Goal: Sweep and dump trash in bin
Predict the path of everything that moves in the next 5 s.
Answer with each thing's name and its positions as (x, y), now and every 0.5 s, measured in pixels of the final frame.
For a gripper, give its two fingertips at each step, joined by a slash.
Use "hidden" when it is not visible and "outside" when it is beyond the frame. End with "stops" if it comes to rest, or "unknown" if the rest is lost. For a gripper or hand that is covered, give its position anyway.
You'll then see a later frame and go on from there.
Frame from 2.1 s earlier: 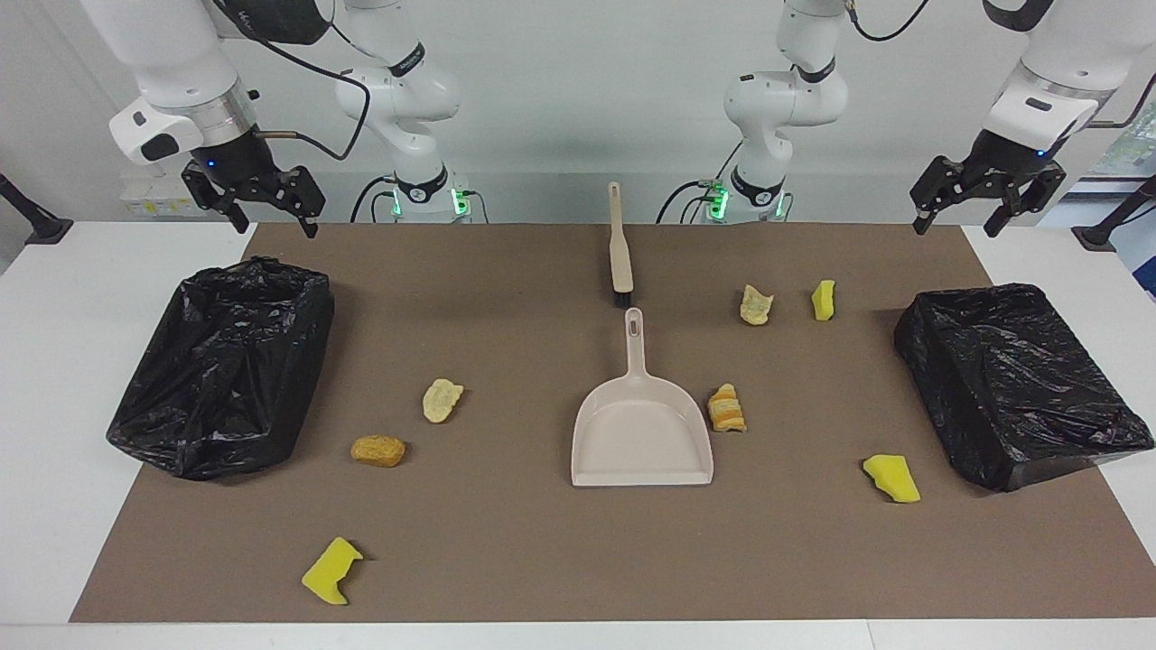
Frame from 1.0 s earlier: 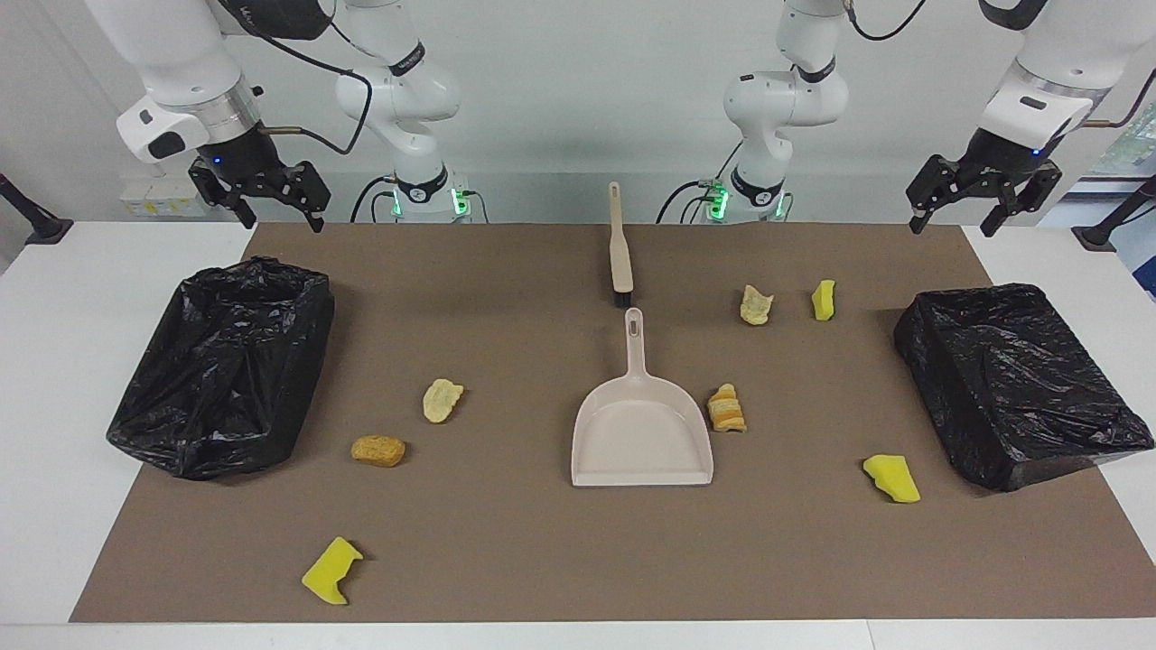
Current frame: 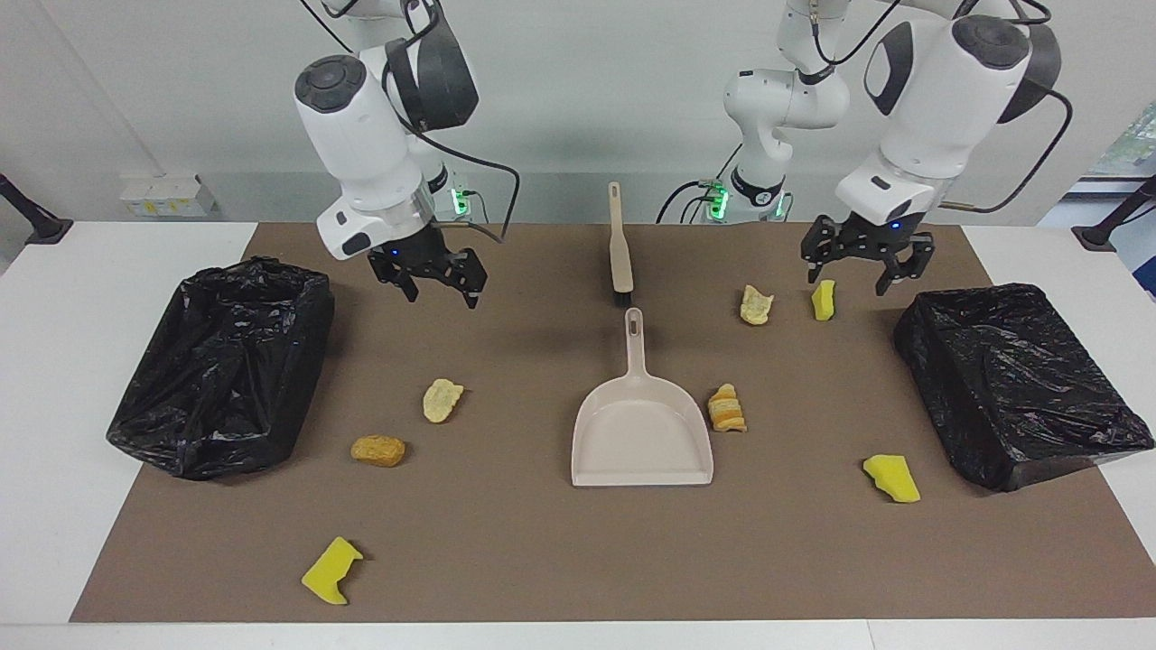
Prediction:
beige dustpan: (641, 426) (641, 426) (641, 426) (641, 426) (641, 426) (641, 426) (634, 424) (604, 431) (566, 427) (551, 400) (553, 373)
beige hand brush: (620, 251) (620, 251) (620, 251) (620, 251) (620, 251) hidden (659, 264) (707, 294) (808, 358) (906, 434) (941, 481)
robot's left gripper: (815, 280)/(878, 290) (718, 270)/(774, 281) (670, 226)/(721, 237) (618, 219)/(662, 229) (595, 210)/(635, 218) (601, 214)/(621, 218) (632, 224)/(643, 226) (698, 252)/(710, 255) (810, 299)/(824, 303) (919, 391)/(936, 396) (965, 434)/(983, 440)
robot's right gripper: (417, 299)/(472, 305) (499, 326)/(551, 335) (547, 342)/(597, 350) (585, 353)/(632, 360) (605, 347)/(653, 351) (613, 337)/(659, 337) (622, 338)/(640, 338) (598, 343)/(615, 340) (501, 351)/(518, 342) (460, 355)/(471, 341) (468, 346)/(474, 331)

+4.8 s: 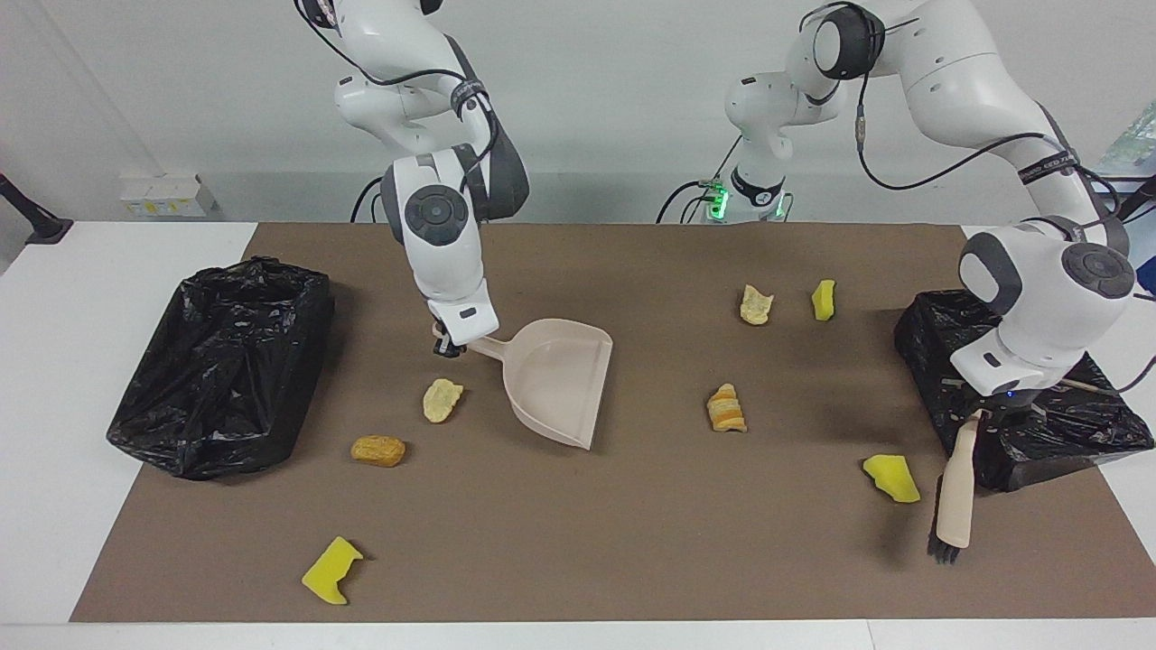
beige dustpan: (551, 377) (556, 367) (544, 365) (545, 363) (546, 363) (546, 363) (546, 363) (550, 364) (566, 362) (586, 359) (589, 361)
beige hand brush: (957, 484) (913, 475) (827, 399) (835, 346) (851, 272) (843, 259) (801, 290) (791, 314) (775, 301) (756, 278) (749, 315)
pale bread scrap: (755, 305) (755, 305) (755, 305) (755, 305) (755, 305) (755, 305) (755, 305) (755, 305) (755, 305) (754, 309) (745, 346)
yellow sponge piece: (890, 477) (871, 461) (800, 383) (778, 369) (777, 368) (777, 368) (777, 368) (770, 380) (768, 385) (767, 386) (759, 397)
yellow and green sponge piece: (824, 300) (824, 300) (824, 300) (824, 300) (824, 300) (824, 300) (811, 325) (797, 364) (793, 376) (792, 377) (788, 395)
robot's left gripper: (956, 426)/(974, 432) (924, 419)/(940, 426) (846, 344)/(860, 351) (819, 290)/(834, 290) (811, 232)/(823, 225) (796, 226)/(804, 217) (755, 266)/(762, 258) (739, 298)/(748, 290) (738, 236)/(748, 228) (709, 256)/(717, 248) (707, 303)/(715, 295)
robot's right gripper: (460, 350)/(467, 335) (471, 344)/(476, 329) (460, 345)/(464, 329) (461, 344)/(466, 329) (462, 345)/(467, 330) (463, 346)/(468, 330) (463, 346)/(468, 331) (467, 346)/(472, 331) (478, 347)/(483, 332) (503, 344)/(507, 329) (505, 346)/(509, 332)

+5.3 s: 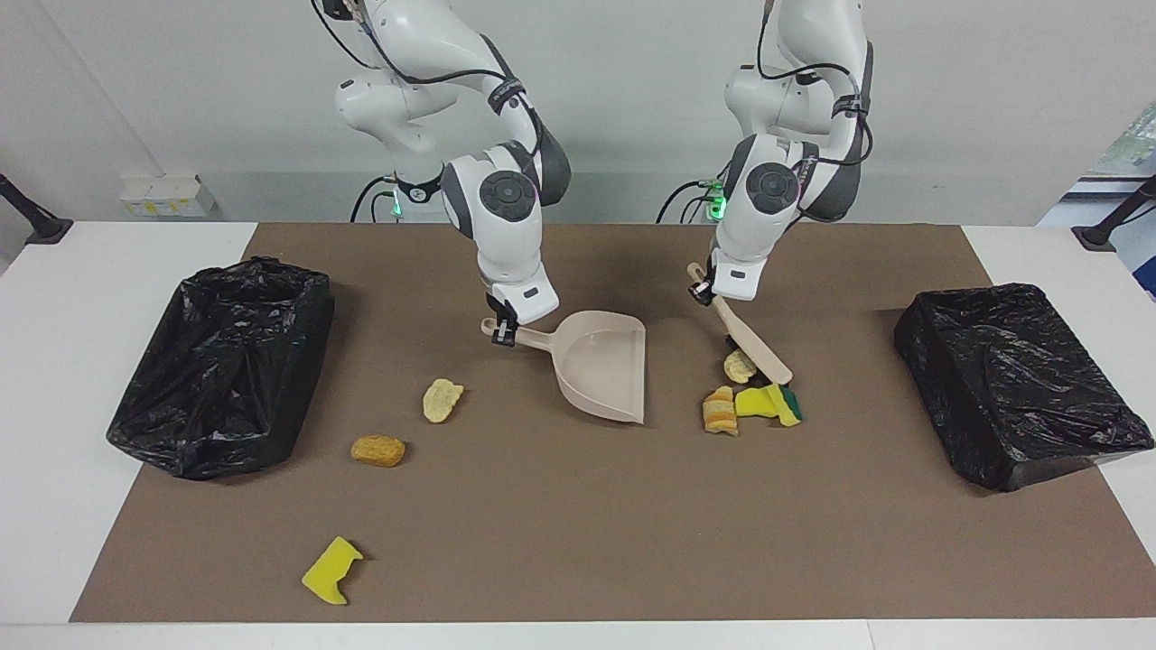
beige dustpan: (591, 361) (584, 356) (578, 356) (578, 361) (582, 360) (585, 358) (585, 358) (572, 357) (549, 347) (543, 337) (544, 333)
beige hand brush: (746, 334) (775, 344) (826, 385) (870, 436) (874, 463) (817, 446) (726, 404) (652, 360) (661, 322) (726, 321) (730, 322)
striped croissant piece: (719, 412) (706, 417) (706, 417) (706, 417) (706, 417) (706, 417) (650, 395) (568, 363) (541, 350) (534, 341) (535, 337)
pale bread scrap: (741, 365) (726, 368) (726, 368) (726, 368) (726, 368) (726, 368) (708, 359) (684, 349) stops
yellow sponge piece: (755, 403) (746, 412) (748, 415) (748, 415) (748, 415) (747, 414) (700, 390) (625, 347) (593, 319) (588, 313) (588, 311)
yellow and green sponge piece: (786, 404) (791, 432) (811, 456) (827, 480) (833, 490) (785, 468) (697, 426) (618, 389) (579, 368) (572, 357) (573, 351)
robot's left gripper: (705, 303)/(715, 297) (741, 291)/(754, 289) (813, 329)/(827, 330) (858, 385)/(873, 386) (869, 414)/(885, 417) (834, 396)/(849, 401) (734, 353)/(748, 358) (648, 314)/(660, 319) (666, 271)/(680, 274) (706, 267)/(719, 264) (710, 290)/(722, 287)
robot's right gripper: (509, 345)/(513, 331) (502, 336)/(507, 321) (491, 337)/(496, 322) (499, 343)/(503, 327) (502, 342)/(506, 326) (506, 341)/(510, 325) (506, 341)/(510, 325) (490, 348)/(493, 332) (462, 352)/(463, 336) (459, 345)/(458, 329) (461, 342)/(460, 326)

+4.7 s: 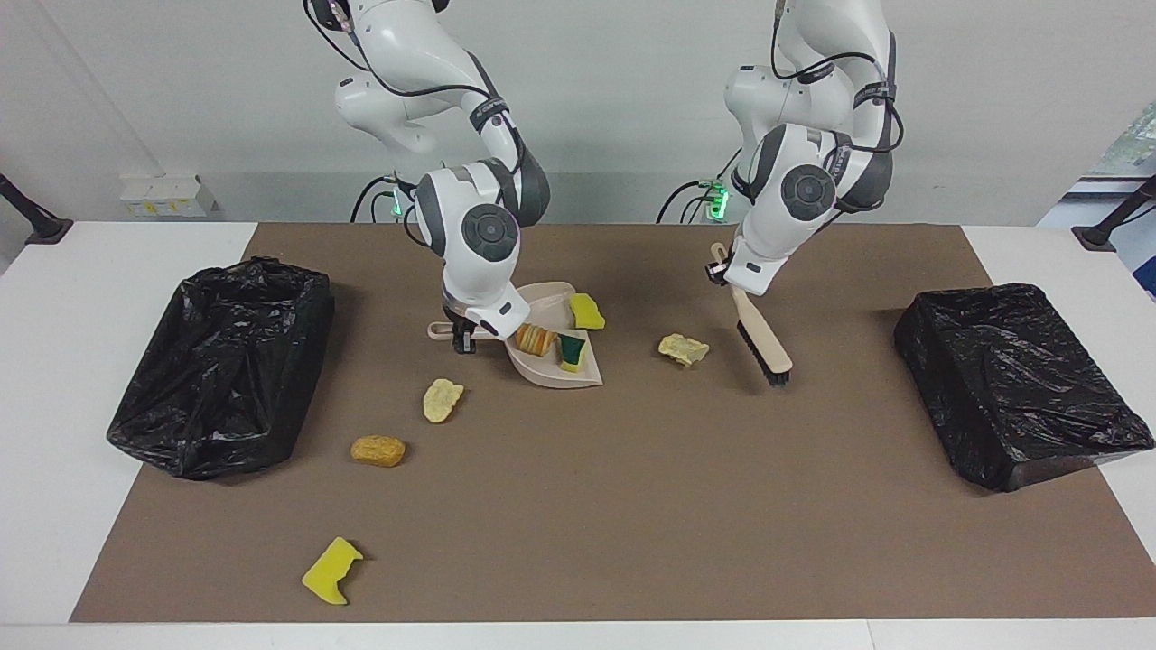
beige dustpan: (542, 334) (545, 332) (544, 332) (533, 336) (535, 336) (538, 336) (544, 335) (550, 334) (542, 338) (525, 336) (480, 340)
beige hand brush: (757, 325) (706, 320) (632, 301) (593, 291) (637, 303) (686, 316) (650, 311) (603, 303) (586, 293) (595, 281) (623, 276)
striped croissant piece: (533, 338) (536, 336) (535, 336) (528, 337) (531, 338) (534, 338) (538, 335) (541, 333) (534, 336) (518, 333) (473, 337)
pale bread scrap: (683, 350) (677, 350) (613, 350) (595, 349) (601, 350) (608, 352) (596, 356) (582, 360) (574, 363) (559, 362) (512, 367)
yellow sponge piece: (587, 311) (589, 311) (589, 311) (582, 312) (587, 313) (592, 314) (580, 311) (566, 307) (551, 312) (535, 309) (495, 311)
yellow and green sponge piece: (571, 352) (574, 350) (571, 350) (562, 355) (565, 356) (569, 356) (560, 357) (551, 359) (541, 363) (525, 361) (474, 366)
robot's left gripper: (721, 284)/(733, 280) (684, 281)/(696, 279) (607, 257)/(619, 257) (570, 246)/(583, 248) (585, 232)/(597, 230) (658, 275)/(671, 273) (632, 279)/(644, 278) (584, 274)/(596, 274) (560, 272)/(573, 272) (574, 251)/(587, 251) (606, 233)/(618, 232)
robot's right gripper: (459, 344)/(458, 327) (462, 338)/(462, 322) (460, 335)/(461, 319) (449, 335)/(451, 319) (442, 336)/(445, 321) (454, 334)/(456, 319) (469, 330)/(472, 315) (469, 330)/(471, 315) (456, 336)/(459, 320) (443, 328)/(445, 313) (389, 330)/(394, 313)

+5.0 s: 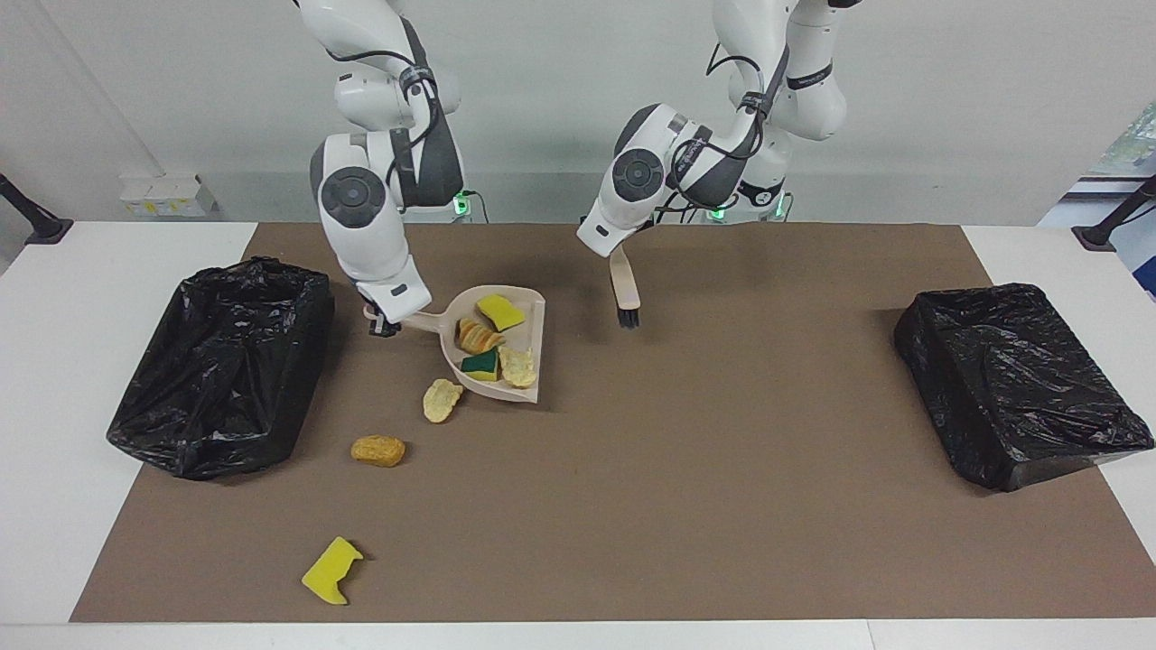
beige dustpan: (486, 339) (412, 350) (308, 333) (217, 324) (174, 321) (155, 308) (151, 305) (208, 322) (319, 353) (429, 391) (505, 431)
beige hand brush: (623, 276) (625, 269) (619, 265) (613, 261) (605, 257) stops
striped croissant piece: (479, 336) (404, 345) (300, 327) (216, 316) (208, 311) (237, 306) (247, 307) (247, 307) hidden (247, 307) (247, 307)
pale bread scrap: (518, 367) (442, 377) (337, 359) (249, 348) (227, 358) (235, 368) stops
yellow sponge piece: (500, 311) (433, 321) (337, 306) (256, 298) (244, 304) (267, 309) (273, 311) (273, 311) hidden (273, 311) (273, 311)
yellow and green sponge piece: (480, 365) (403, 377) (296, 359) (208, 347) (195, 340) (230, 333) (251, 334) (251, 334) hidden (251, 334) (251, 334)
robot's left gripper: (604, 235)/(616, 234) (612, 224)/(624, 223) (609, 215)/(621, 214) (598, 218)/(609, 218) (596, 216)/(609, 216) (594, 220)/(636, 218) (663, 271)/(709, 271) (751, 341)/(800, 348) (829, 373)/(886, 382) (872, 308)/(937, 317) (883, 237)/(950, 245)
robot's right gripper: (395, 329)/(399, 312) (311, 334)/(318, 317) (210, 315)/(219, 298) (89, 291)/(101, 275) (39, 288)/(51, 271) (38, 266)/(48, 247) outside/(4, 226) (78, 280)/(90, 262) (205, 314)/(217, 297) (344, 325)/(359, 312) (459, 344)/(477, 337)

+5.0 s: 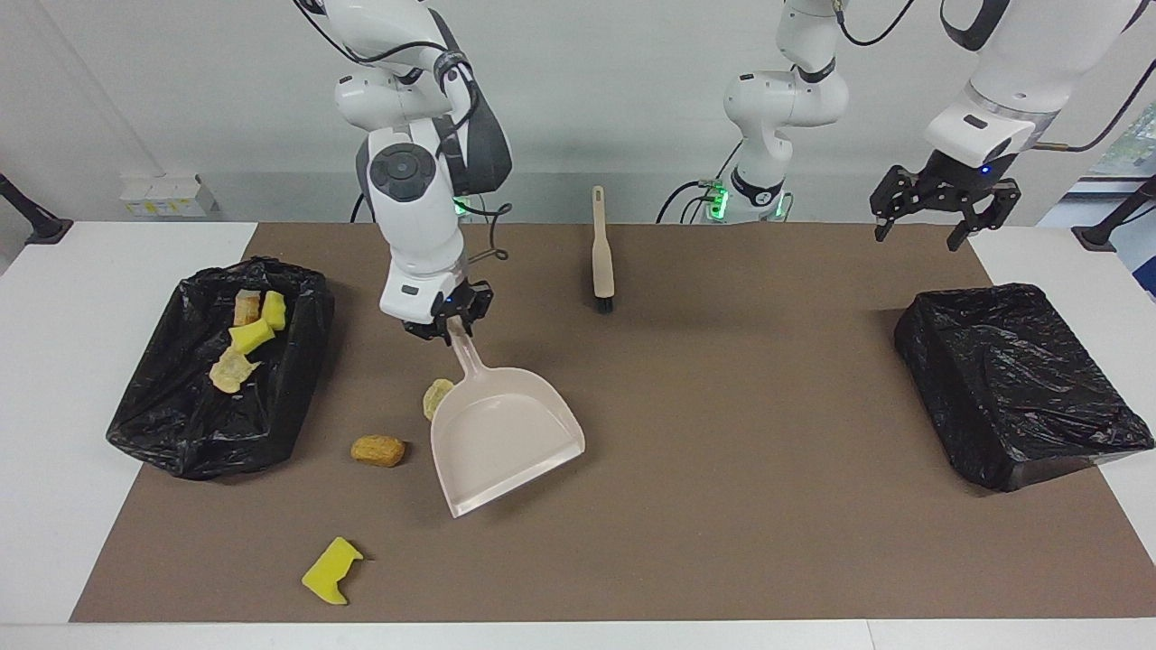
beige dustpan: (500, 430) (566, 451) (597, 458) (628, 454) stops
beige hand brush: (601, 255) (601, 255) (601, 255) hidden hidden (601, 255) (601, 255) (601, 255) (596, 255) (525, 277) (442, 328)
robot's left gripper: (883, 237)/(951, 245) (897, 242)/(963, 248) (903, 243)/(969, 250) (911, 243)/(978, 249) (909, 243)/(975, 248) (908, 239)/(975, 245) (875, 259)/(943, 266) (773, 314)/(836, 323) (629, 367)/(682, 371) (604, 367)/(651, 371) (610, 374)/(647, 377)
robot's right gripper: (449, 342)/(467, 335) (543, 356)/(561, 354) (583, 363)/(601, 362) (615, 363)/(633, 362) (597, 350)/(634, 346) (573, 270)/(620, 264) (568, 224)/(611, 223) (578, 220)/(617, 219) (590, 223)/(602, 223) (521, 238)/(534, 238) (443, 275)/(457, 276)

